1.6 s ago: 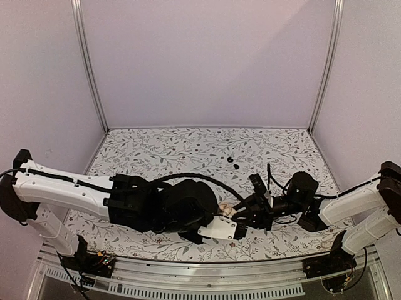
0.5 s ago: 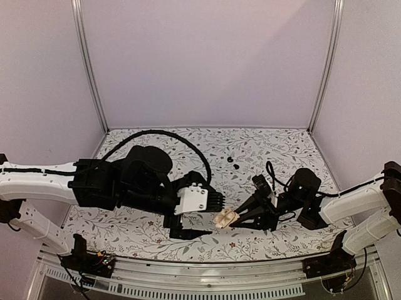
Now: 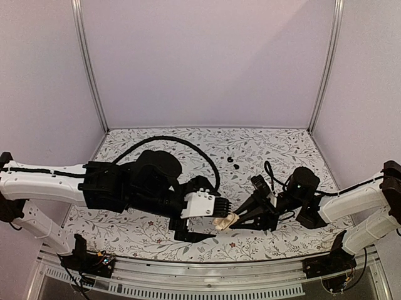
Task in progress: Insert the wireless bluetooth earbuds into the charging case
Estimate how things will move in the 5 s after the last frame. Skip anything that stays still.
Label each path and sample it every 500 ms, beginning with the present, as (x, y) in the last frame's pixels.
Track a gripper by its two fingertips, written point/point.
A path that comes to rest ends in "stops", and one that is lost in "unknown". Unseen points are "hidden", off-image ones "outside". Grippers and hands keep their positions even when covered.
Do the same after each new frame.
white earbud charging case: (226, 221) (225, 220) (225, 219) (224, 219) (223, 218) (222, 218) (222, 216) (222, 215) (222, 216) (225, 212) (225, 213)
robot's left gripper: (219, 196)/(214, 235) (221, 191)/(218, 231) (219, 189)/(218, 228) (219, 189)/(218, 228) (219, 188)/(218, 227) (219, 189)/(219, 227) (219, 188)/(219, 225) (220, 181)/(223, 217) (212, 172)/(215, 211) (192, 159)/(205, 187) (208, 173)/(217, 205)
robot's right gripper: (232, 225)/(229, 220) (232, 225)/(229, 220) (231, 223)/(228, 218) (231, 223)/(228, 218) (230, 223)/(227, 218) (229, 224)/(227, 219) (228, 223)/(225, 218) (227, 224)/(224, 219) (228, 221)/(225, 216) (232, 217)/(229, 212) (230, 214)/(227, 209)

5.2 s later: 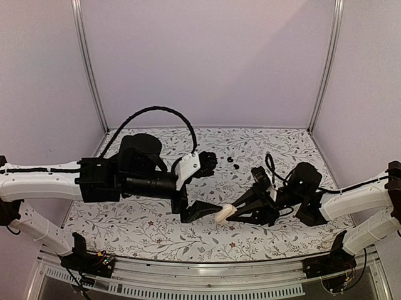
white earbud charging case: (225, 214) (227, 191) (220, 192) (190, 182) (181, 184) (181, 189) stops
black earbud charging case: hidden (270, 214) (270, 214) (270, 214) (270, 214) (270, 214) (270, 214) (270, 214) (267, 217) (258, 225) (251, 232)
robot's left gripper: (213, 175)/(221, 210) (183, 151)/(200, 176) (176, 155)/(196, 175) (154, 151)/(175, 160) (148, 152)/(169, 160) (147, 154)/(168, 161) (151, 157)/(172, 166) (158, 159)/(178, 168) (159, 158)/(178, 167) (160, 160)/(180, 169) (162, 159)/(181, 170)
robot's right gripper: (230, 216)/(227, 210) (231, 193)/(230, 190) (226, 199)/(227, 197) (192, 183)/(194, 182) (182, 184)/(184, 184) (182, 188)/(189, 186) (218, 181)/(230, 176) (257, 195)/(275, 197) (260, 209)/(275, 212) (241, 220)/(251, 222) (251, 216)/(261, 213)

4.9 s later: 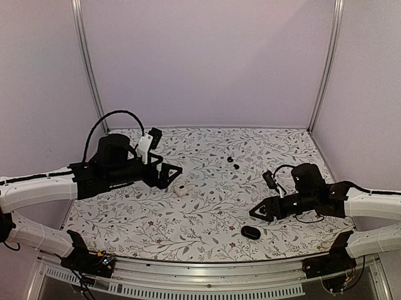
black earbud charging case: (251, 232) (250, 233) (249, 233) (243, 228) (230, 208) (222, 192) (221, 191) (221, 192) (221, 190) (215, 197) (213, 199)
robot's left gripper: (162, 159)/(181, 170) (164, 157)/(182, 169) (166, 155)/(183, 167) (166, 155)/(183, 167) (171, 164)/(184, 172) (193, 182)/(202, 188) (209, 184)/(217, 189) (216, 190)/(220, 193) (218, 189)/(220, 191) (210, 193)/(210, 197) (211, 194)/(210, 199)
robot's right gripper: (250, 214)/(260, 211) (247, 234)/(259, 227) (243, 238)/(253, 230) (242, 238)/(249, 231) (226, 211)/(232, 202) (219, 197)/(225, 186) (217, 199)/(223, 188) (218, 198)/(224, 187) (216, 199)/(226, 182) (229, 197)/(234, 180) (223, 208)/(223, 195)

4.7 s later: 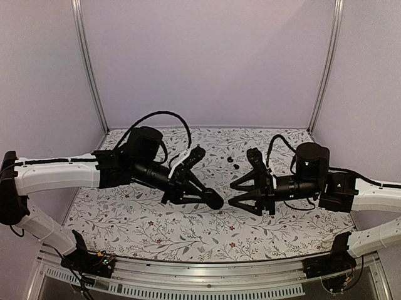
black earbud charging case: (212, 199) (213, 200) (214, 201) (215, 202) (214, 189) (208, 187) (207, 186) (205, 186) (198, 188) (197, 195) (198, 206)
robot's left gripper: (208, 195)/(207, 200) (213, 198)/(211, 203) (214, 198)/(212, 203) (201, 175)/(200, 204) (196, 167)/(207, 202) (203, 169)/(213, 201) (205, 172)/(213, 196) (205, 173)/(213, 196) (202, 175)/(204, 198) (204, 199)/(194, 217) (206, 205)/(193, 221)
robot's right gripper: (229, 202)/(231, 187) (219, 206)/(219, 196) (217, 208)/(217, 202) (217, 207)/(217, 202) (212, 190)/(214, 188) (207, 188)/(209, 187) (206, 186)/(208, 185) (206, 186)/(208, 185) (236, 169)/(237, 153) (221, 205)/(220, 178) (207, 222)/(204, 196)

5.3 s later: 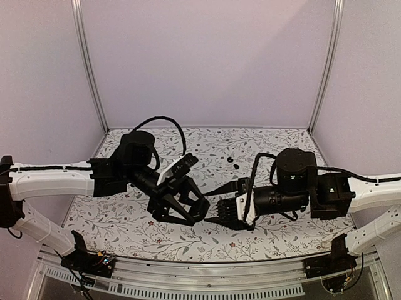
black earbud charging case: (199, 210) (196, 217) (199, 209) (201, 219) (200, 226) (198, 231) (196, 233) (196, 224) (205, 192) (200, 197) (198, 200)
robot's left gripper: (207, 207)/(194, 222) (205, 215)/(190, 227) (207, 207)/(194, 220) (209, 217)/(197, 229) (207, 227)/(193, 238) (205, 233)/(191, 242) (204, 235)/(191, 243) (196, 196)/(180, 225) (181, 174)/(183, 195) (194, 194)/(194, 210) (197, 197)/(197, 209)
robot's right gripper: (204, 220)/(201, 197) (201, 218)/(200, 210) (201, 225)/(198, 199) (200, 228)/(197, 207) (201, 230)/(198, 218) (199, 235)/(196, 226) (199, 237)/(196, 228) (198, 227)/(197, 218) (208, 199)/(209, 191) (203, 205)/(204, 197) (202, 208)/(202, 201)

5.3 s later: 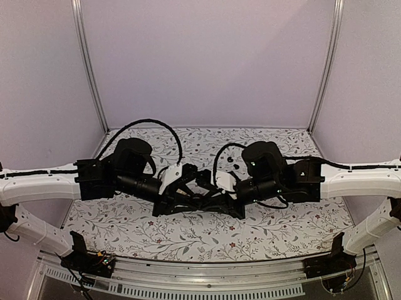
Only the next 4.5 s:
black earbud charging case: (198, 201) (195, 197) (193, 194) (193, 189) (192, 189) (192, 189) (192, 191) (192, 192) (190, 193) (192, 189)
robot's left gripper: (197, 200)/(197, 209) (197, 200)/(197, 207) (190, 193)/(190, 200) (191, 186)/(191, 194) (191, 187)/(191, 194) (193, 187)/(193, 197) (195, 190)/(194, 202) (195, 193)/(195, 200) (192, 193)/(192, 200) (192, 192)/(191, 199)
robot's right gripper: (202, 209)/(202, 202) (202, 212)/(203, 198) (204, 203)/(205, 185) (200, 202)/(200, 190) (198, 199)/(198, 190) (199, 197)/(199, 191) (199, 200)/(199, 193) (199, 201)/(199, 193) (198, 198)/(199, 186) (203, 179)/(205, 169)

